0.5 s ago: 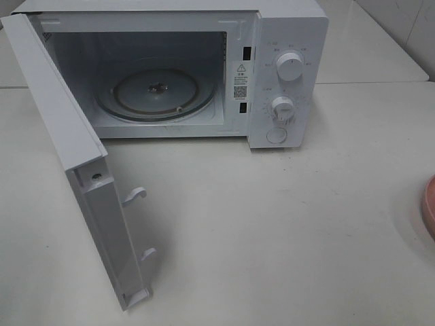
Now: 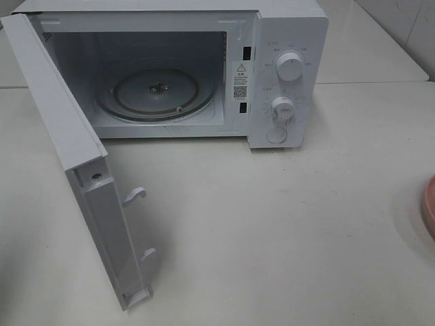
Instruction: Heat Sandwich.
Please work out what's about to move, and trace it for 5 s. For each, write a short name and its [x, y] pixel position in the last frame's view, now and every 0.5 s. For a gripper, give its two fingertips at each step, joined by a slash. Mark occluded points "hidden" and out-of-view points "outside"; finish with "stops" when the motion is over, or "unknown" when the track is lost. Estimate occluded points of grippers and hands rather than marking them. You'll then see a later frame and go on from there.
white microwave door: [72, 153] [72, 153] [72, 153] [74, 152] [102, 136] [126, 117] [140, 98] [144, 90] [144, 86] stops
black gripper: outside outside outside [10, 152]/[3, 116] [62, 144]/[54, 104] [113, 130]/[102, 90] [172, 104]/[152, 71] [222, 91]/[193, 64] [251, 91]/[222, 66] [254, 93]/[225, 69] [245, 101]/[214, 75]

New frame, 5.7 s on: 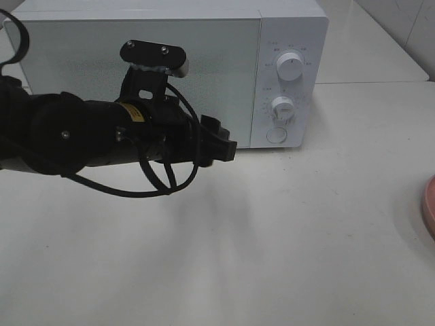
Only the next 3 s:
black gripper: [235, 150]/[220, 126] [223, 210]/[215, 186] [99, 219]/[90, 175] outside outside outside outside

